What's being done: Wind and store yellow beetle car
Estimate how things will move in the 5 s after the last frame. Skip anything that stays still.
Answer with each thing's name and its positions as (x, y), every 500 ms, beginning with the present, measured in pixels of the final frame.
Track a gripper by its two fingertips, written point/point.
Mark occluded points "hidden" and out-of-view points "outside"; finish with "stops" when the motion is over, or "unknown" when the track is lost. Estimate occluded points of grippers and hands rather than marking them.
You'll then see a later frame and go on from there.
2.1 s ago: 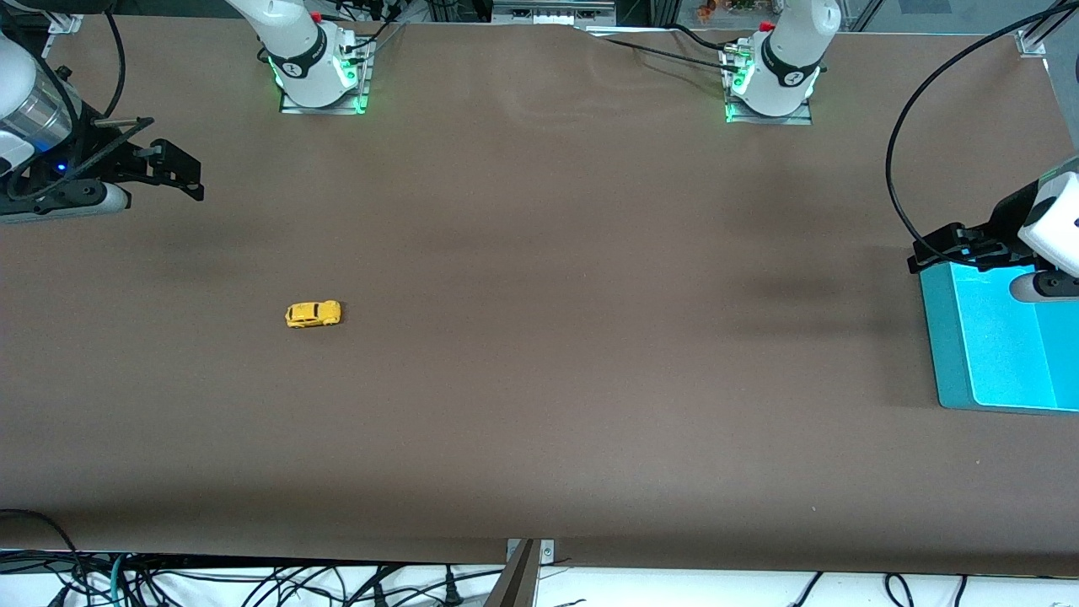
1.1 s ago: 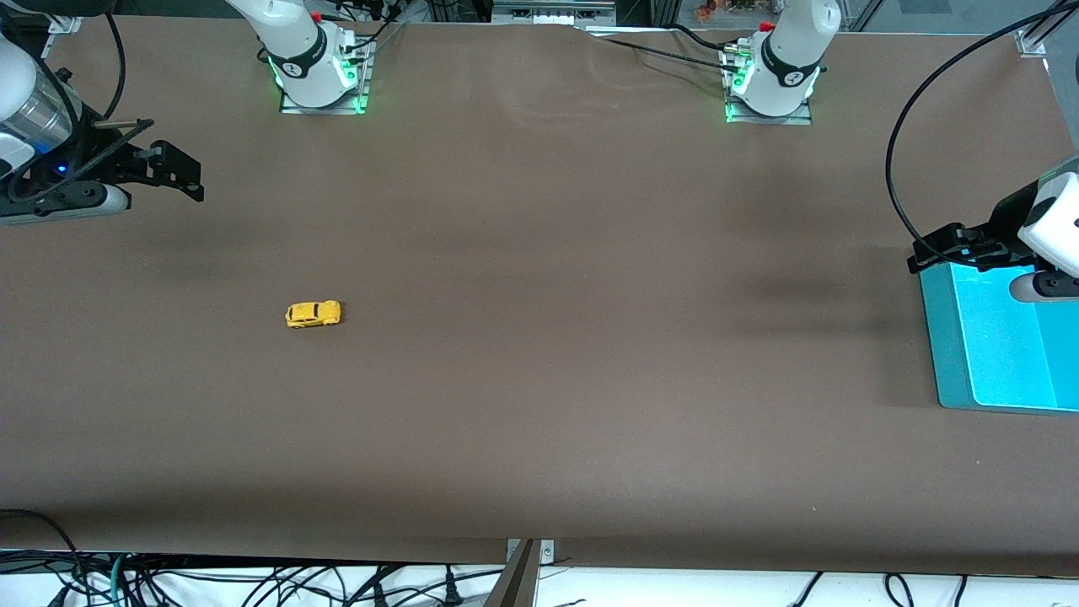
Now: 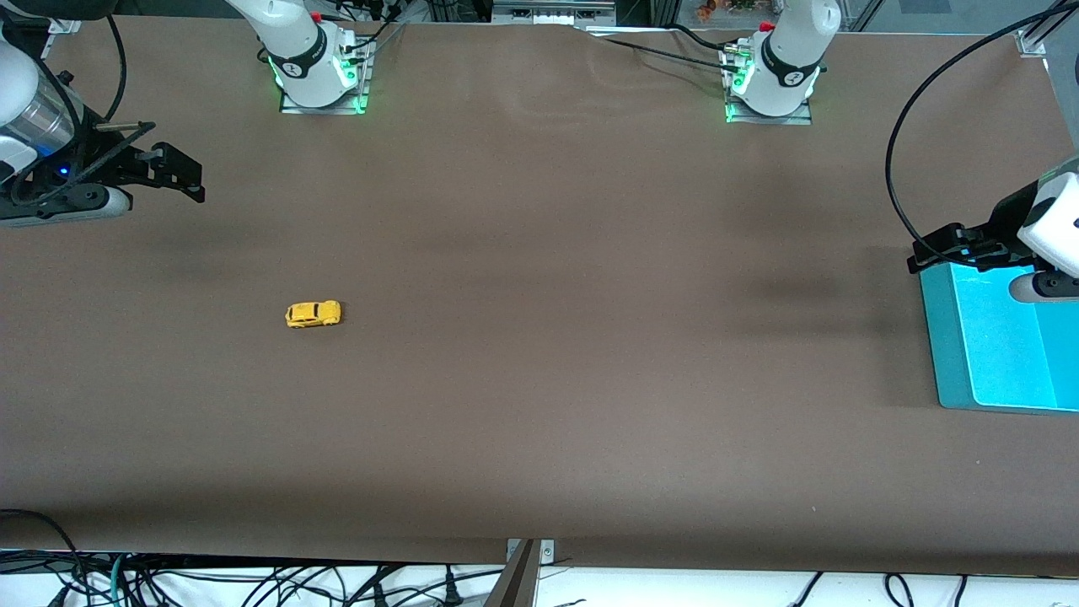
robot's right gripper: (132, 203)/(198, 196) (133, 204)/(199, 197) (135, 204)/(200, 197) (149, 208)/(212, 201) (198, 237)/(254, 230) (245, 250)/(296, 239) (281, 274)/(321, 242) (295, 318)/(312, 274) (310, 341)/(315, 297) (309, 334)/(315, 293) (312, 329)/(317, 299)

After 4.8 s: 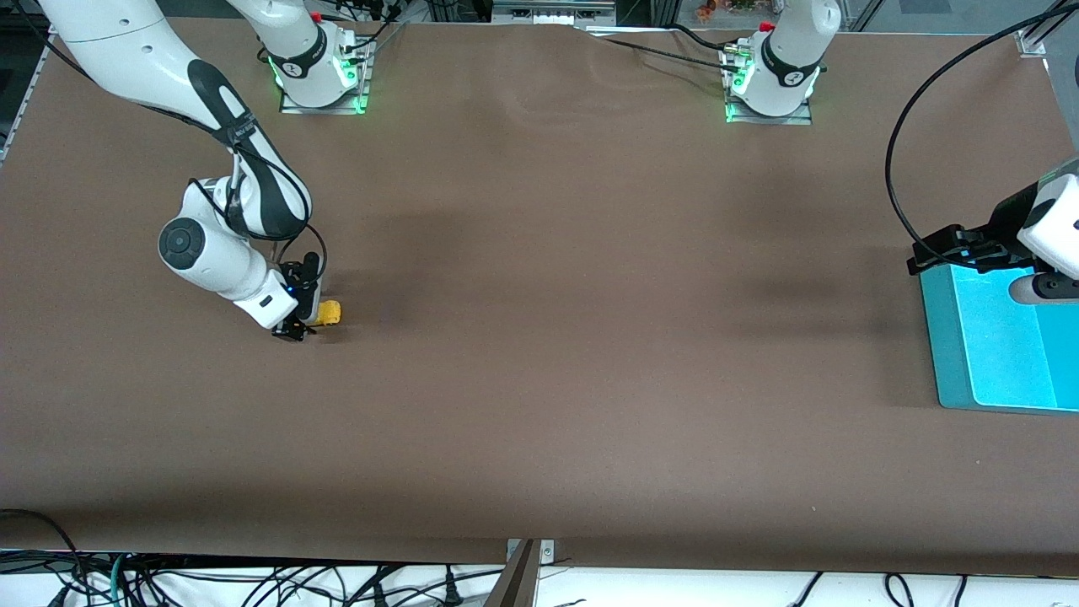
yellow beetle toy car: (314, 314) (315, 313) (326, 312) (327, 314) (316, 316) (291, 318) (261, 317) (239, 316) (229, 314) (223, 311) (261, 305)
robot's right gripper: (311, 332)/(316, 296) (314, 324)/(317, 304) (325, 325)/(327, 304) (327, 327)/(330, 307) (319, 328)/(322, 308) (291, 330)/(294, 310) (258, 330)/(260, 310) (234, 328)/(237, 308) (220, 326)/(224, 306) (208, 323)/(212, 303) (221, 343)/(225, 302)

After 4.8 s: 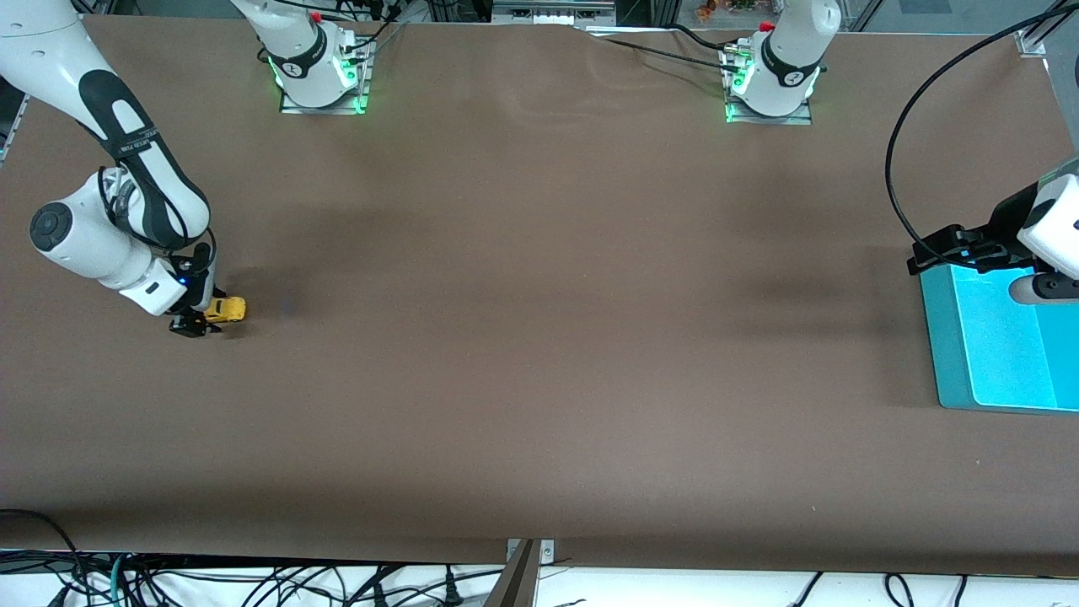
yellow beetle toy car: (219, 310) (305, 299) (417, 281) (494, 268) (548, 258) stops
robot's left gripper: (912, 268)/(975, 267) (912, 268)/(975, 267) (912, 268)/(975, 267) (912, 268)/(975, 267) (908, 270)/(970, 269) (845, 267)/(906, 277) (740, 246)/(795, 270) (608, 236)/(649, 271) (551, 221)/(576, 262) (534, 222)/(546, 261) (543, 227)/(553, 265)
robot's right gripper: (217, 330)/(221, 299) (224, 349)/(228, 308) (224, 349)/(229, 306) (223, 349)/(228, 306) (224, 351)/(230, 307) (206, 355)/(215, 306) (163, 348)/(183, 288) (122, 294)/(185, 251) (114, 224)/(187, 222) (119, 215)/(183, 217) (122, 217)/(187, 219)

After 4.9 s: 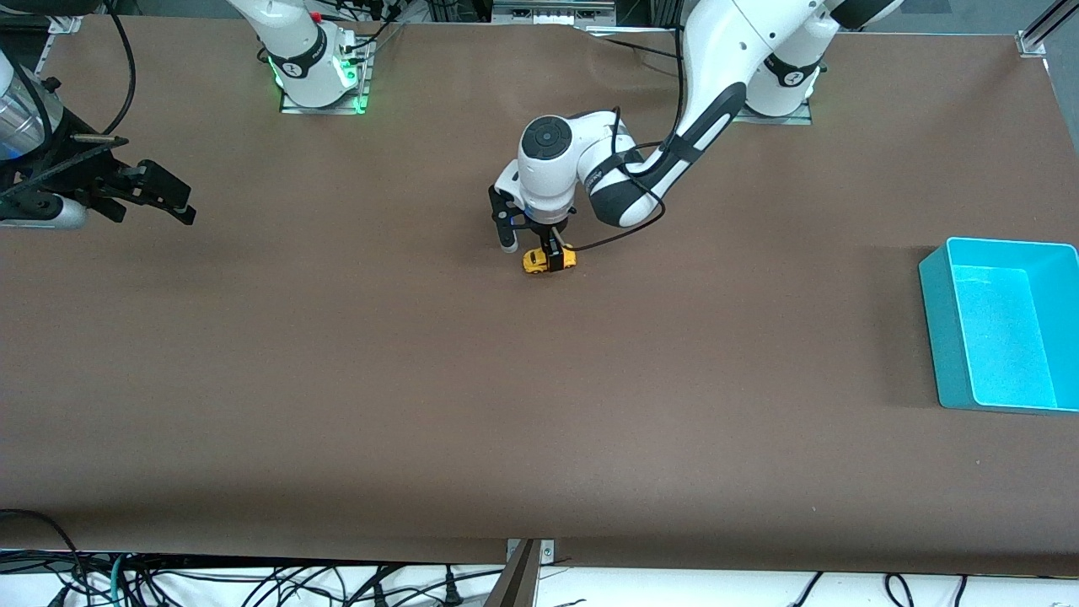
yellow beetle toy car: (548, 258) (547, 256) (547, 255) (564, 266) (599, 279) (754, 309) (917, 307) (998, 314) (995, 338) (991, 342) (988, 345)
robot's left gripper: (541, 227)/(551, 265) (546, 230)/(558, 266) (547, 240)/(555, 260) (546, 247)/(553, 264) (599, 267)/(605, 287) (765, 298)/(770, 322) (930, 299)/(934, 323) (1008, 306)/(1011, 329) (1007, 334)/(1008, 355) (993, 335)/(994, 356) (988, 338)/(989, 365)

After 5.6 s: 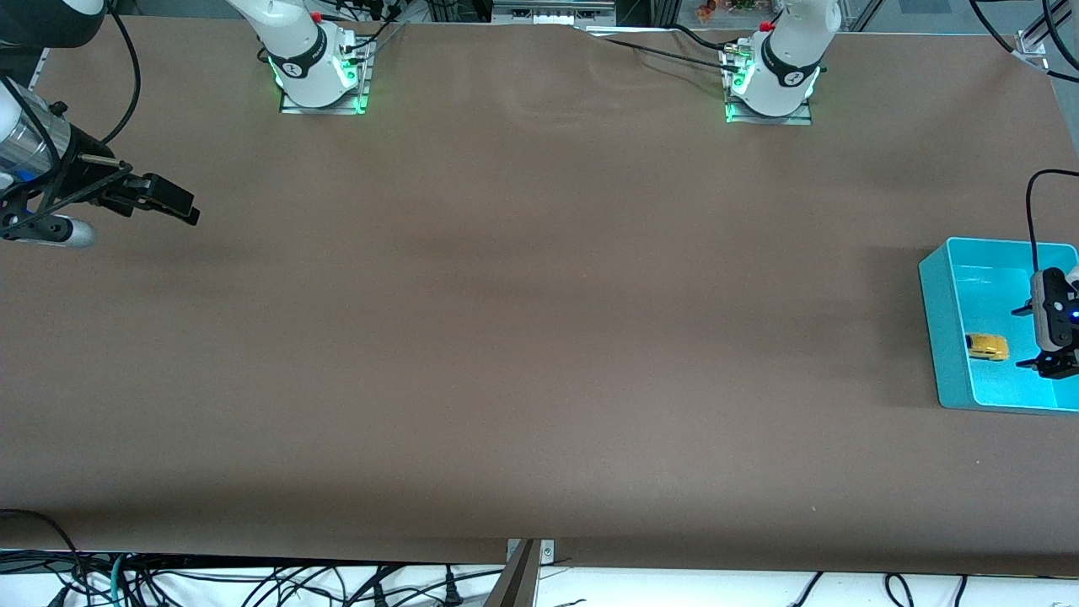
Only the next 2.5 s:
robot's left gripper: (1019, 318)/(1024, 366) (982, 293)/(1003, 345) (901, 287)/(939, 334) (851, 282)/(907, 312) (833, 276)/(895, 284) (878, 254)/(943, 257)

